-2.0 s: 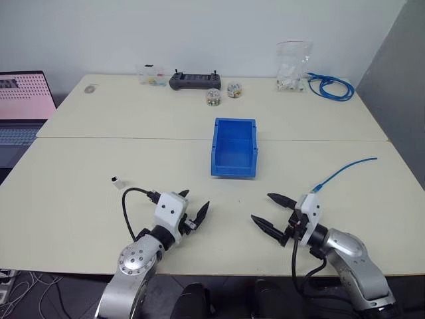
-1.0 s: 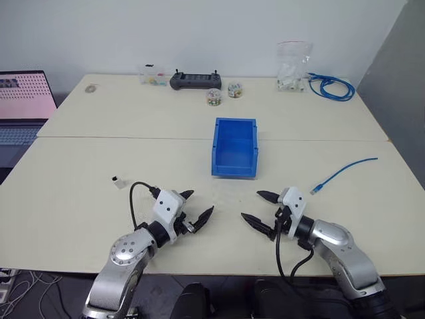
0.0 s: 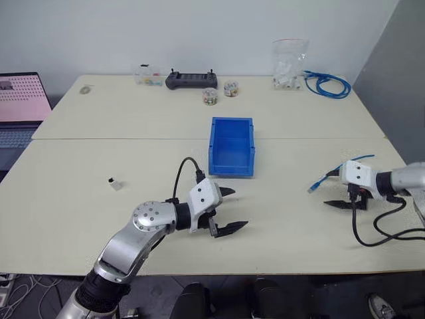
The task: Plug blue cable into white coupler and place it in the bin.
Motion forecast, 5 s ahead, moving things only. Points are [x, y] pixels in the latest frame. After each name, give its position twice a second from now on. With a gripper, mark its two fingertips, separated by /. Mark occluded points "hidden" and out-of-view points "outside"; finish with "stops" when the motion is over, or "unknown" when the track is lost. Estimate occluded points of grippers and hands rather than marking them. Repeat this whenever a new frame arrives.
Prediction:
short blue ethernet cable: [342, 169] [342, 169] [343, 188] [284, 209] [256, 212] [261, 213] [262, 213] [263, 213] [278, 197] [296, 177] [310, 162]
left gripper: [236, 191]/[249, 221] [239, 189]/[250, 221] [228, 201]/[237, 232] [185, 211]/[194, 241] [178, 207]/[186, 237] [195, 200]/[203, 229] [206, 202]/[209, 223] [213, 213]/[213, 219] [224, 205]/[223, 210] [237, 195]/[236, 200] [245, 190]/[244, 194]
right gripper: [325, 175]/[323, 202] [313, 176]/[315, 193] [307, 186]/[307, 191] [245, 208]/[244, 213] [220, 208]/[218, 219] [232, 199]/[230, 224] [245, 203]/[240, 232] [254, 206]/[248, 237] [253, 195]/[246, 220] [248, 184]/[242, 202] [242, 180]/[240, 189]

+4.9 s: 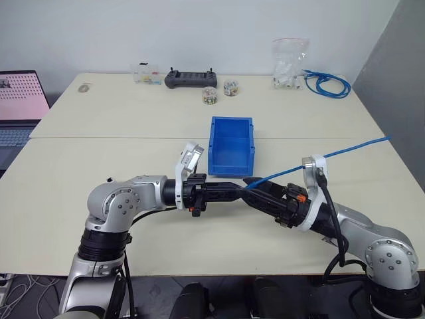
short blue ethernet cable: [309, 163] [313, 158] [313, 159] [304, 159] [294, 159] [289, 158] [288, 158] [288, 158] [291, 161] [305, 170] [290, 165]
small white coupler: [117, 183] [117, 183] [117, 183] [117, 183] [117, 183] [117, 183] [113, 182] [111, 182] [114, 181] [200, 208] [216, 212]
left gripper: [244, 189]/[243, 194] [246, 191]/[246, 195] [244, 186]/[246, 194] [176, 196]/[188, 208] [107, 207]/[130, 222] [97, 188]/[119, 204] [102, 177]/[122, 191] [110, 177]/[124, 186] [121, 179]/[126, 184] [209, 206]/[211, 215] [225, 212]/[225, 222]
right gripper: [242, 179]/[239, 190] [242, 182]/[242, 185] [241, 183]/[240, 186] [235, 185]/[234, 188] [230, 186]/[228, 190] [225, 188]/[224, 191] [222, 188]/[221, 191] [222, 188]/[220, 191] [225, 191]/[224, 194] [239, 205]/[238, 210] [229, 200]/[228, 206]

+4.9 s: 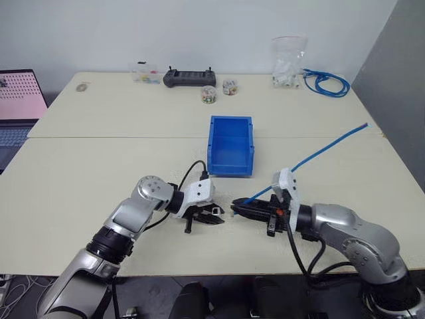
short blue ethernet cable: [297, 166] [262, 161] [253, 162] [245, 163] [236, 163] [235, 164] [238, 165] [246, 159] [277, 130] [296, 93] [270, 102]
small white coupler: [216, 212] [218, 212] [218, 212] [217, 212] [217, 213] [216, 214] [216, 217] [219, 211] [227, 184] [232, 148] [228, 146]
left gripper: [224, 212]/[225, 222] [226, 212]/[226, 223] [226, 212]/[226, 223] [225, 212]/[226, 223] [225, 212]/[225, 223] [223, 214]/[224, 225] [220, 211]/[222, 229] [211, 204]/[215, 229] [196, 185]/[205, 211] [194, 153]/[210, 176] [208, 137]/[224, 161]
right gripper: [232, 201]/[230, 207] [217, 197]/[216, 202] [215, 199]/[214, 204] [214, 201]/[213, 207] [212, 203]/[211, 209] [211, 205]/[210, 210] [211, 204]/[210, 209] [215, 196]/[213, 201] [226, 168]/[225, 173] [235, 130]/[234, 133] [249, 115]/[243, 125]

